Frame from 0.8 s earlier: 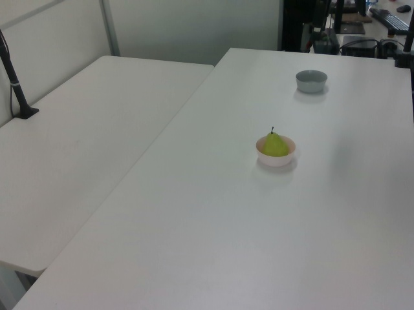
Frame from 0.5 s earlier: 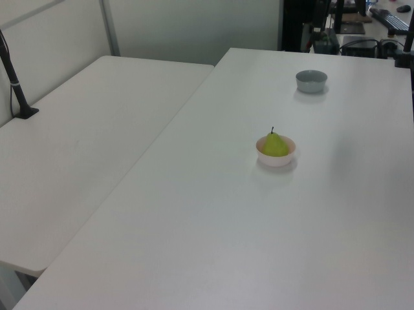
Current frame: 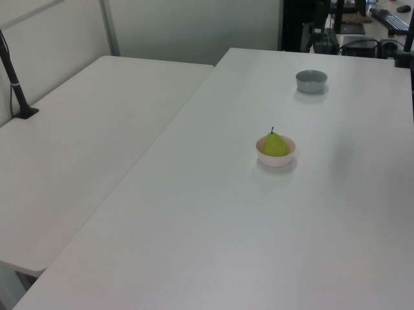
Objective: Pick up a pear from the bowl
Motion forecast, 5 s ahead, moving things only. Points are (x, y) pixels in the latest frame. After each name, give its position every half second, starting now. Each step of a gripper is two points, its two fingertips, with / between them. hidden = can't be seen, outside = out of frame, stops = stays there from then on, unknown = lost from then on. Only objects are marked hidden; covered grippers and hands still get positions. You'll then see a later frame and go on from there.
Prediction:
green pear: (275, 147) (275, 147) (275, 147) (275, 147) (275, 147) (275, 147) (273, 143) (272, 114) (274, 90) (275, 86) (271, 100)
gripper: (320, 32)/(316, 41) (314, 44)/(317, 55) (299, 71)/(304, 82) (285, 101)/(286, 115) (277, 129)/(275, 145) (275, 142)/(274, 154) (274, 140)/(272, 150) (274, 111)/(271, 120) (275, 82)/(273, 91) (276, 80)/(274, 89) (272, 96)/(270, 104)

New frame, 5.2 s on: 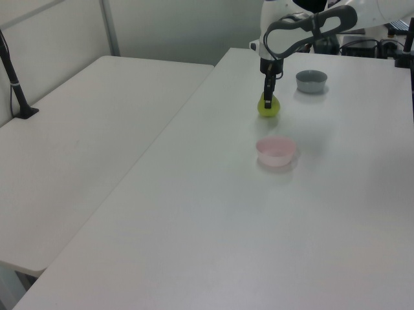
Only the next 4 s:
gripper: (270, 100)/(268, 108) (268, 100)/(266, 110) (269, 83)/(265, 95) (292, 53)/(289, 62) (318, 30)/(312, 36) (326, 40)/(321, 47) (313, 42)/(309, 51) stops

